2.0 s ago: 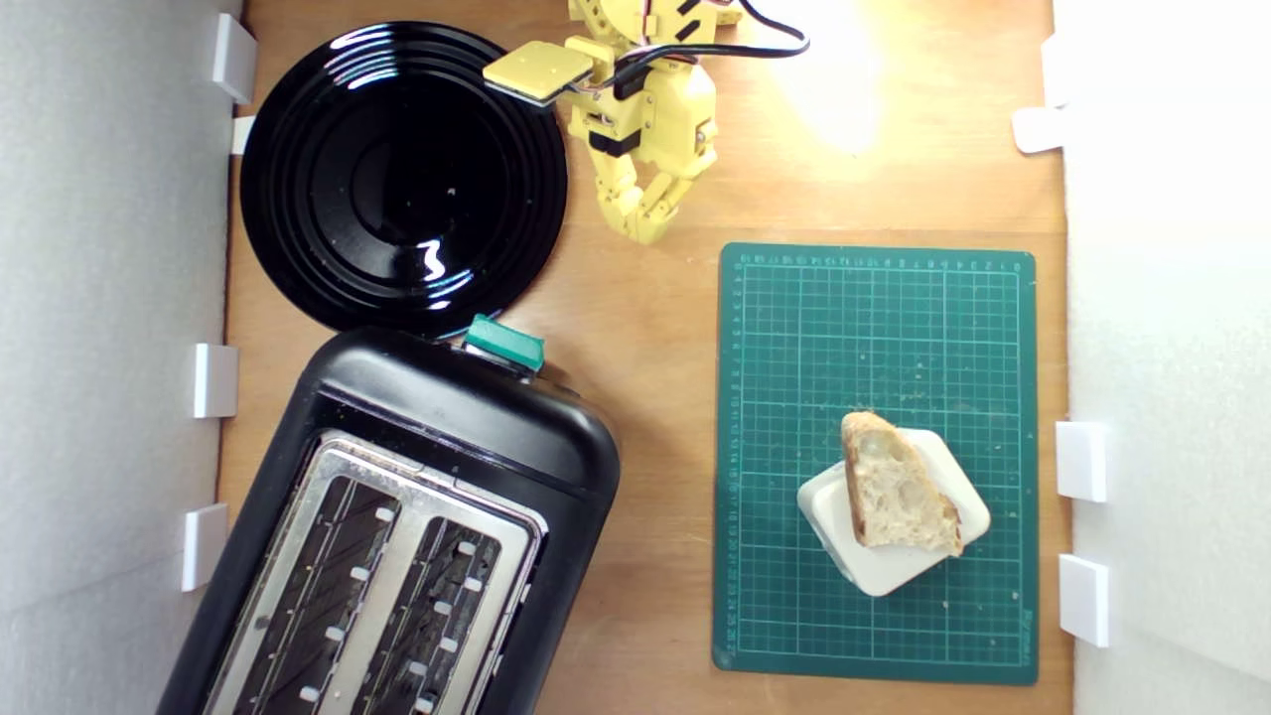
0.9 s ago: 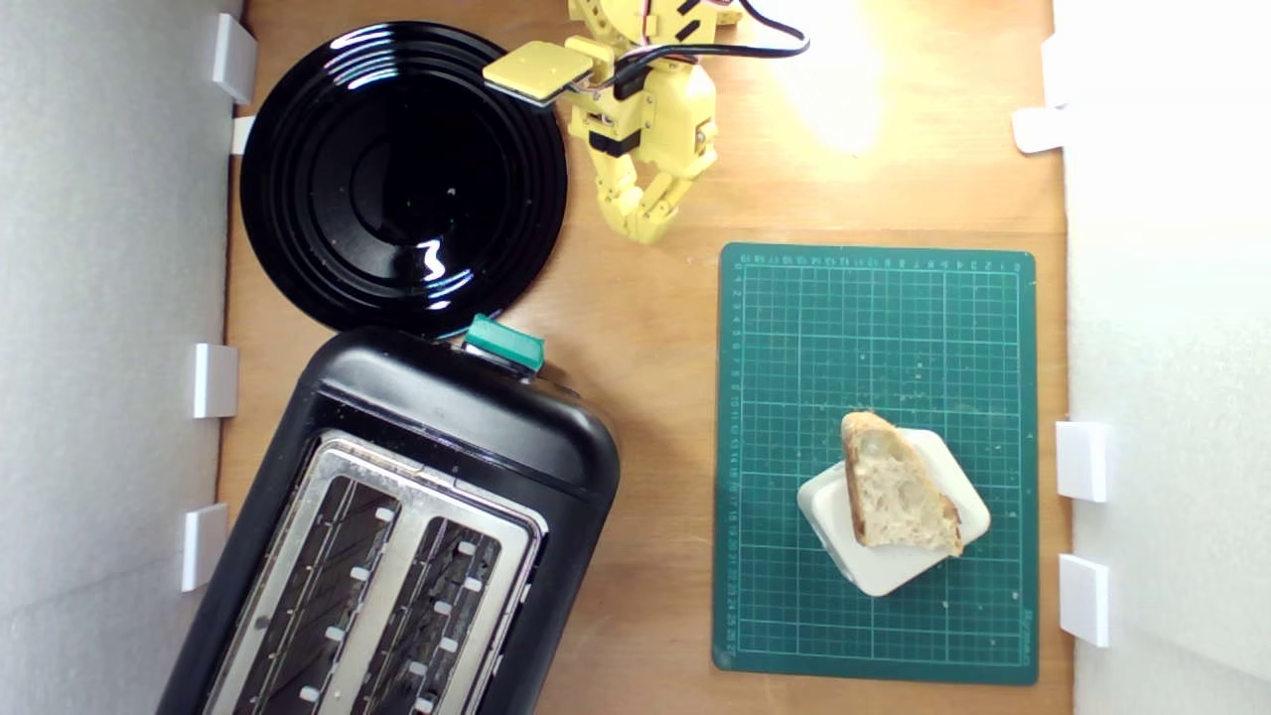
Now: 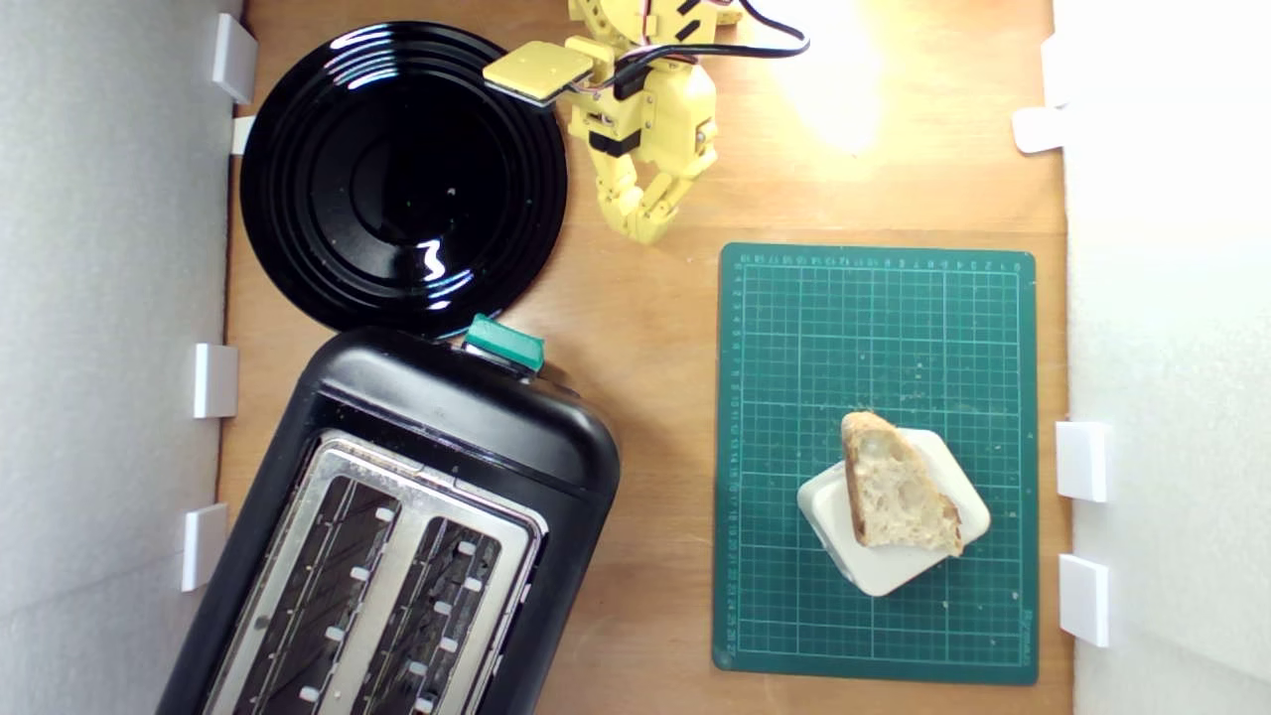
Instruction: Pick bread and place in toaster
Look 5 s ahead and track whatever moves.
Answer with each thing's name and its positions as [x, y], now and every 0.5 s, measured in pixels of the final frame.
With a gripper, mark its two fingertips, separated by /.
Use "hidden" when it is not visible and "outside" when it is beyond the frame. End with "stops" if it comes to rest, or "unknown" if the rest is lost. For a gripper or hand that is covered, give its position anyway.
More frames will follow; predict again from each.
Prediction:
robot's right gripper: [638, 243]/[630, 236] [647, 244]/[639, 237] [697, 261]/[689, 255] [735, 306]/[729, 299] [767, 378]/[762, 373] [806, 368]/[800, 366] [821, 344]/[815, 343] [801, 332]/[795, 330] [822, 328]/[817, 328] [807, 340]/[800, 340] [829, 363]/[804, 361]

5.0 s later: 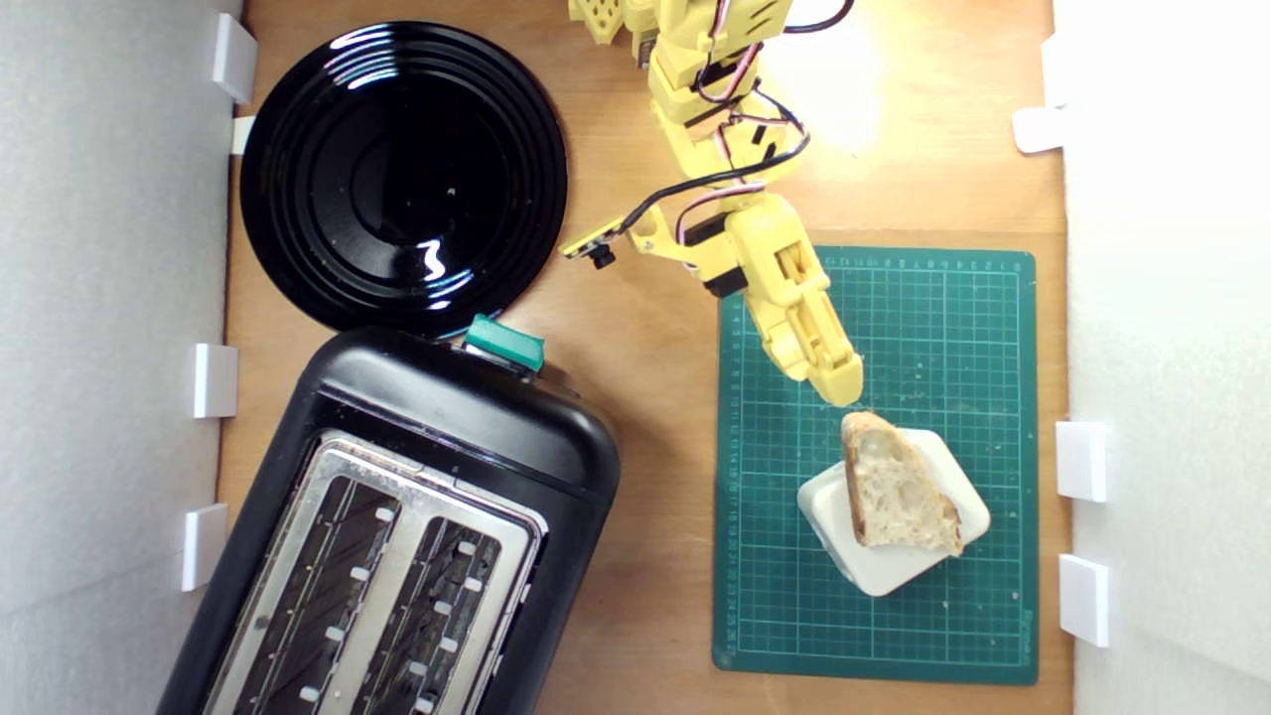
slice of bread: [898, 489] [898, 489] [898, 489] [898, 489] [898, 489] [898, 489] [901, 492] [909, 502] [933, 541] [850, 536] [717, 515]
robot's right gripper: [829, 363]/[804, 361] [844, 385]/[812, 382] [862, 402]/[829, 401] [879, 420]/[845, 420] [887, 432]/[855, 435] [884, 426]/[860, 429] [868, 412]/[857, 415] [864, 408]/[855, 410] [915, 473]/[902, 476] [871, 485]/[843, 482] [718, 485]/[688, 476]

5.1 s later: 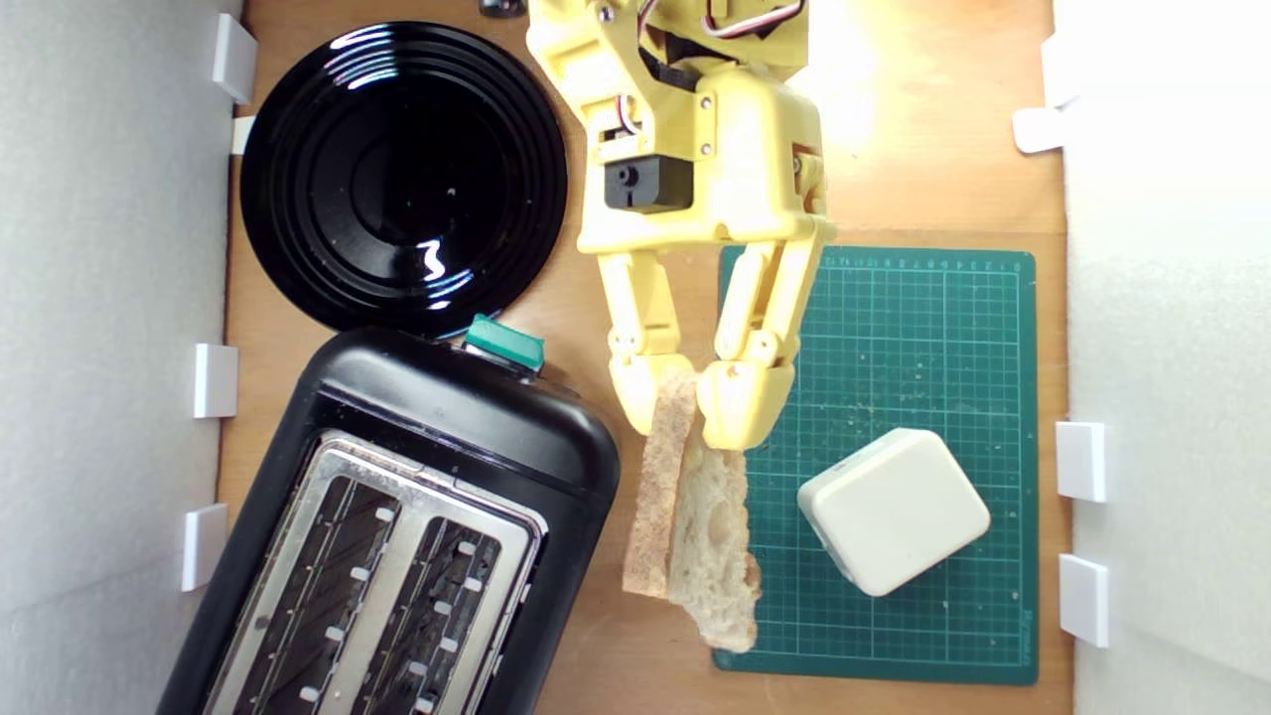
slice of bread: [693, 512] [604, 485] [459, 427] [389, 399] [375, 357] [341, 389] [323, 445] [319, 476] [318, 494] [321, 515] [330, 545]
robot's right gripper: [703, 484]/[669, 475] [630, 441]/[583, 431] [494, 392]/[448, 375] [430, 369]/[393, 345] [449, 304]/[415, 279] [384, 346]/[350, 318] [365, 418]/[335, 389] [369, 455]/[342, 427] [364, 474]/[338, 446] [362, 492]/[337, 465] [376, 522]/[351, 496]

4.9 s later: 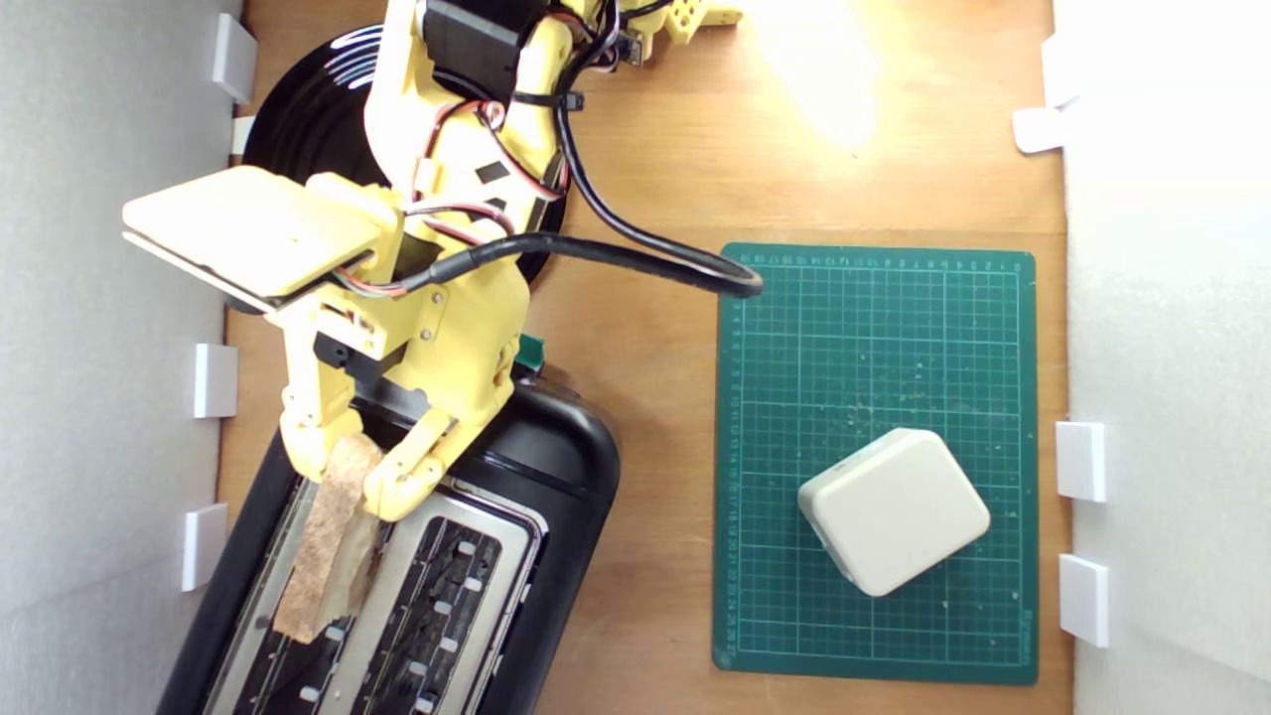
slice of bread: [332, 540] [324, 564] [328, 568] [352, 570] stops
robot's right gripper: [378, 514]/[353, 487] [375, 531]/[351, 504] [390, 554]/[346, 505] [398, 572]/[325, 493] [513, 468]/[455, 396] [680, 348]/[641, 321] [690, 261]/[682, 256] [687, 248]/[684, 247] [682, 245]/[680, 245] [655, 247]/[653, 246] [652, 247]/[650, 245]

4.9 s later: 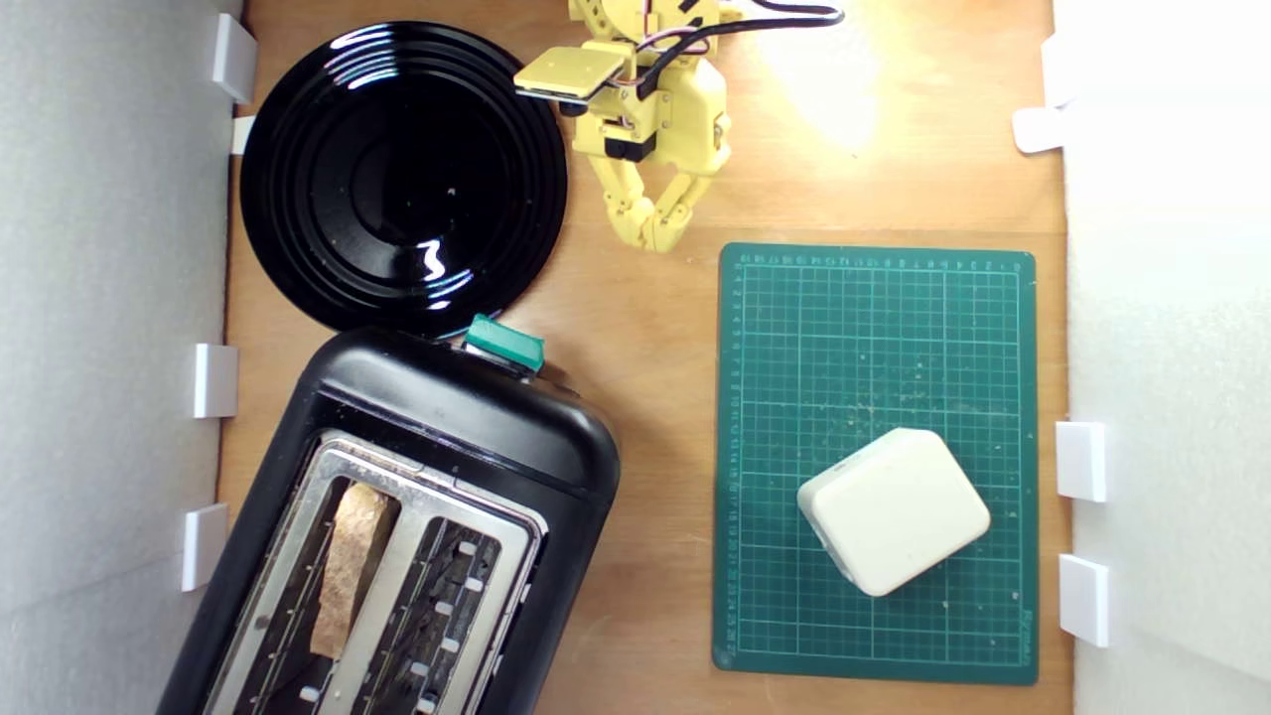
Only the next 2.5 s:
robot's right gripper: [652, 247]/[650, 245] [674, 246]/[671, 245] stops

